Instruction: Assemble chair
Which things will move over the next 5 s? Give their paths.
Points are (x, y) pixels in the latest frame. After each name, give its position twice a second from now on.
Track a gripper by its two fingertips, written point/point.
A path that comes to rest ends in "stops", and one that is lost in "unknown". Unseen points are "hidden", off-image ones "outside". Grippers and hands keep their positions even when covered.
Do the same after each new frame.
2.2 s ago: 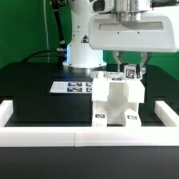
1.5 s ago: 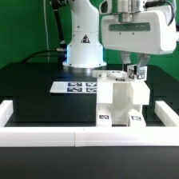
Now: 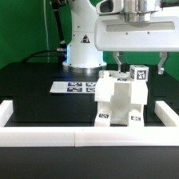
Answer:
white chair assembly: (121, 100) (121, 100) (121, 100) (122, 98) (124, 97) stops
gripper: (126, 72)/(155, 73) (125, 73)/(156, 73) (130, 73)/(150, 73) (133, 73)/(147, 73) (134, 72)/(147, 73) (126, 70)/(154, 72) (128, 53)/(156, 52) (126, 48)/(152, 47) (123, 49)/(148, 47) (123, 50)/(148, 49) (119, 60)/(144, 59)

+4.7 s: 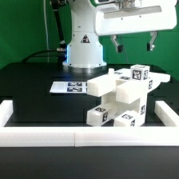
gripper: (122, 53)/(147, 52) (119, 61)/(143, 60) (118, 66)/(142, 66) (117, 72)/(140, 72) (115, 73)/(138, 74) (114, 78)/(136, 79) (112, 84)/(134, 87) (114, 90)/(135, 93) (116, 91)/(132, 93) (123, 92)/(124, 92) (124, 91)/(124, 91)

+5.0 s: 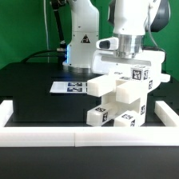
white chair assembly: (125, 96) (125, 97) (123, 99) (123, 99) (123, 99) (123, 99) (123, 99) (123, 99) (122, 99) stops
white cube nut with tags: (140, 73) (140, 74) (139, 75) (139, 75) (139, 75) (139, 75) (139, 75) (138, 75) (138, 75) stops
gripper: (124, 91)/(124, 91) (116, 89)/(130, 90) (110, 88)/(133, 91) (109, 91)/(131, 94) (110, 93)/(129, 95) (113, 93)/(126, 95) (119, 91)/(119, 91) (119, 90)/(119, 90) (110, 89)/(126, 91) (107, 89)/(130, 92) (107, 90)/(130, 92)

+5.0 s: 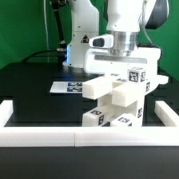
white chair assembly: (121, 99) (121, 99) (122, 99) (124, 99) stops
white cube nut with tags: (137, 75) (137, 75) (136, 76) (133, 78) (131, 78) (131, 78) (129, 79) stops
gripper: (107, 90)/(130, 92) (106, 92)/(129, 93) (109, 92)/(132, 93) (125, 92)/(149, 92) (121, 92)/(145, 93) (121, 92)/(145, 93) (119, 93)/(144, 93) (115, 95)/(139, 96) (114, 95)/(139, 96) (112, 96)/(137, 97) (119, 97)/(131, 97)

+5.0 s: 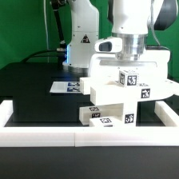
white cube nut with tags: hidden hidden hidden hidden (121, 64) (121, 61) (115, 62) (114, 62) stops
gripper: (119, 97)/(131, 97) (120, 97)/(130, 97) (118, 93)/(129, 93) (115, 79)/(126, 79) (115, 61)/(127, 61) (116, 59)/(128, 58) (108, 59)/(121, 58) (107, 59)/(120, 59) (106, 48)/(120, 47) (106, 51)/(120, 50) (106, 61)/(119, 60)

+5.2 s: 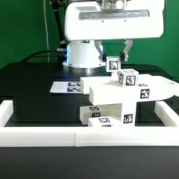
white cube nut with tags: (113, 64) (114, 68) (113, 68) (113, 68) (114, 68) (116, 68) (119, 68) (121, 69) stops
gripper: (107, 61)/(120, 61) (108, 65)/(121, 64) (107, 66)/(120, 65) (107, 66)/(120, 65) (107, 65)/(120, 66) (108, 65)/(120, 66) (111, 65)/(120, 66) (107, 65)/(127, 67) (106, 65)/(134, 66) (107, 66)/(137, 66) (108, 67)/(133, 65)

